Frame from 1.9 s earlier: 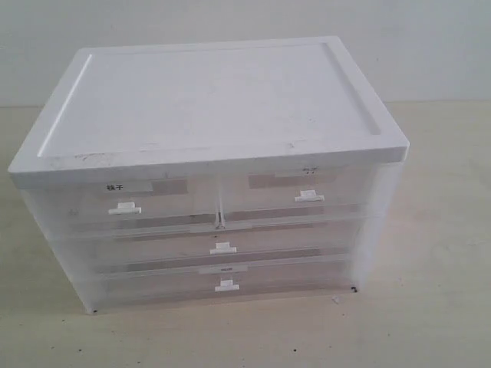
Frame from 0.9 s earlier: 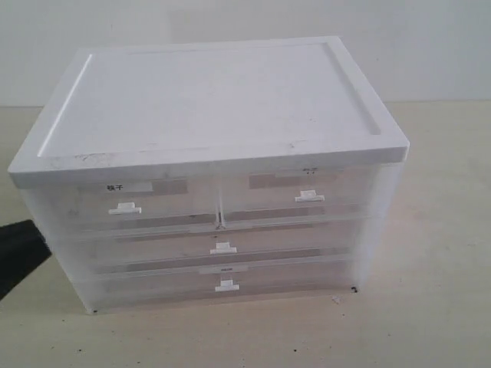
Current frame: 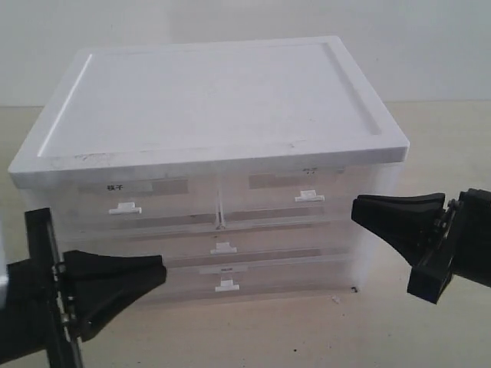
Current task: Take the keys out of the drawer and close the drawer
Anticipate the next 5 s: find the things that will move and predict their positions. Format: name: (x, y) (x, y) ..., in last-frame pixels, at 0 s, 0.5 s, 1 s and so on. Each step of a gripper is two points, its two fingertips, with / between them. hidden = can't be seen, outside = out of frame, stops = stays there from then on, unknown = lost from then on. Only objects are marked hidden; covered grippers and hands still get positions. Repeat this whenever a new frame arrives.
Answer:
robot's left gripper: (158, 261)/(159, 265) (232, 284)/(236, 306) (234, 247)/(238, 287) (227, 244)/(227, 253) (226, 265)/(226, 269) (236, 329)/(236, 333) (227, 300)/(244, 346) (245, 212)/(266, 263) (250, 204)/(266, 231) (242, 269)/(252, 300) (165, 257)/(161, 317)

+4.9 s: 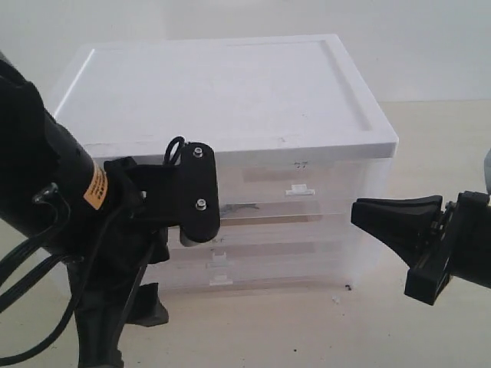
bunch of keys with blue fob: (215, 212) (215, 212) (215, 212) (215, 212) (215, 212) (215, 212) (215, 212) (215, 214) (215, 228) (215, 238) (215, 239)
wide translucent plastic drawer: (212, 243) (212, 243) (212, 243) (212, 243) (212, 243) (212, 243) (212, 243) (211, 246) (210, 261) (207, 270) (207, 270)
robot's left gripper: (165, 261)/(163, 320) (157, 219)/(150, 283) (158, 225)/(151, 285) (168, 220)/(164, 276) (95, 222)/(89, 286) (102, 231)/(93, 293) (118, 227)/(113, 285) (114, 249)/(111, 267) (98, 282)/(96, 295) (106, 250)/(95, 319) (145, 270)/(139, 335)

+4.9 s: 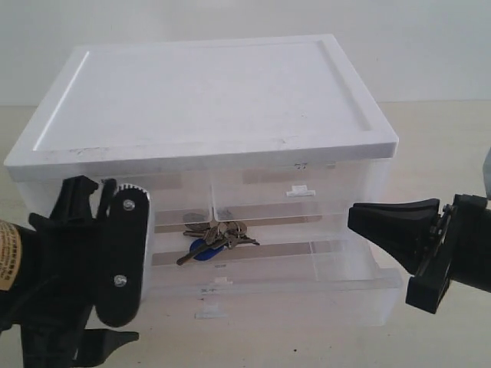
bunch of keys with blue fob: (215, 238) (213, 244) (209, 261) (211, 261) (214, 254) (215, 253) (215, 253) (216, 252) (217, 251) (218, 251) (230, 250)
wide translucent plastic drawer: (207, 270) (206, 277) (203, 295) (203, 295) (203, 287) (203, 286) (203, 285) (203, 284) (203, 284) (203, 283) (203, 280)
robot's left gripper: (136, 263)/(129, 332) (137, 307)/(136, 315) (137, 320)/(132, 351) (173, 232)/(192, 298) (211, 240)/(232, 295) (220, 241)/(245, 290) (205, 280)/(208, 285) (225, 261)/(228, 264) (213, 250)/(262, 280) (208, 244)/(259, 266) (214, 253)/(242, 266)

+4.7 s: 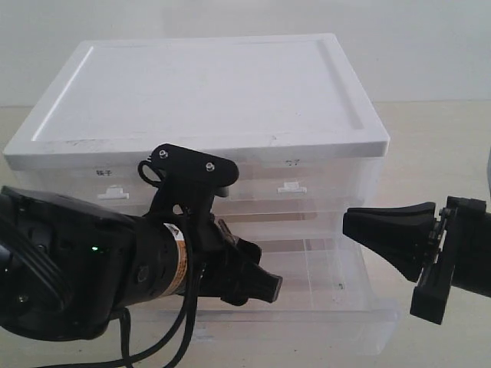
bunch of keys with blue fob: (218, 251) (238, 250) (247, 251) (250, 252) (253, 254) (258, 258) (263, 265) (266, 271) (265, 273) (264, 270) (261, 267)
robot's left gripper: (203, 247)/(255, 266) (227, 253)/(244, 262) (252, 245)/(256, 247) (230, 238)/(290, 278) (226, 232)/(291, 254) (247, 245)/(276, 257) (264, 230)/(269, 233) (274, 199)/(278, 201) (252, 236)/(308, 269) (253, 251)/(293, 272) (272, 262)/(278, 266)

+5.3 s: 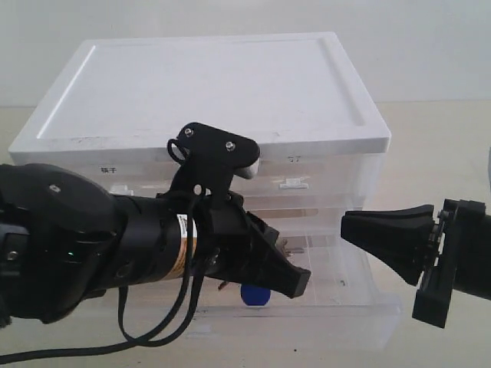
bunch of keys with blue fob: (259, 267) (267, 246) (278, 229) hidden hidden hidden hidden hidden hidden hidden hidden
wide translucent plastic drawer: (204, 278) (204, 278) (204, 278) (204, 278) (204, 278) (203, 276) (205, 252) (205, 241) (205, 238) (209, 228) (209, 225)
robot's left gripper: (271, 239)/(274, 241) (274, 208)/(278, 210) (283, 146)/(287, 148) (293, 351)/(297, 358) (224, 366)/outside (211, 355)/(214, 359) (202, 295)/(205, 298) (179, 258)/(182, 261) (179, 292)/(182, 295) (142, 250)/(146, 252) (153, 258)/(156, 261)
robot's right gripper: (340, 221)/(340, 221) (340, 221)/(340, 221) (340, 219)/(340, 219) (341, 218)/(341, 218) (342, 219)/(342, 219) (342, 219)/(342, 219) (342, 218)/(342, 218) (341, 218)/(341, 218) (339, 224)/(339, 224) (336, 232)/(336, 232) (336, 233)/(336, 233)

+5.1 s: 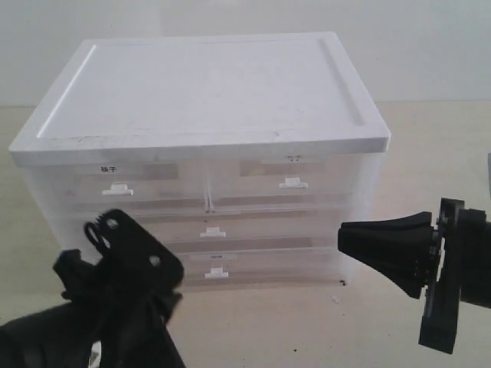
bunch of keys with blue fob: hidden hidden hidden (229, 359) (222, 360) (196, 317) stops
robot's left gripper: (174, 296)/(177, 298) outside outside (197, 357)/(199, 360) outside (221, 322)/(223, 325) (232, 332)/(234, 336) (220, 301)/(223, 306) (59, 199)/(62, 202) outside outside
robot's right gripper: (336, 233)/(336, 233) (336, 233)/(336, 233) (335, 234)/(335, 234) (335, 234)/(335, 234) (335, 234)/(335, 234) (335, 234)/(335, 234) (335, 235)/(335, 235) (349, 194)/(349, 194) outside outside outside

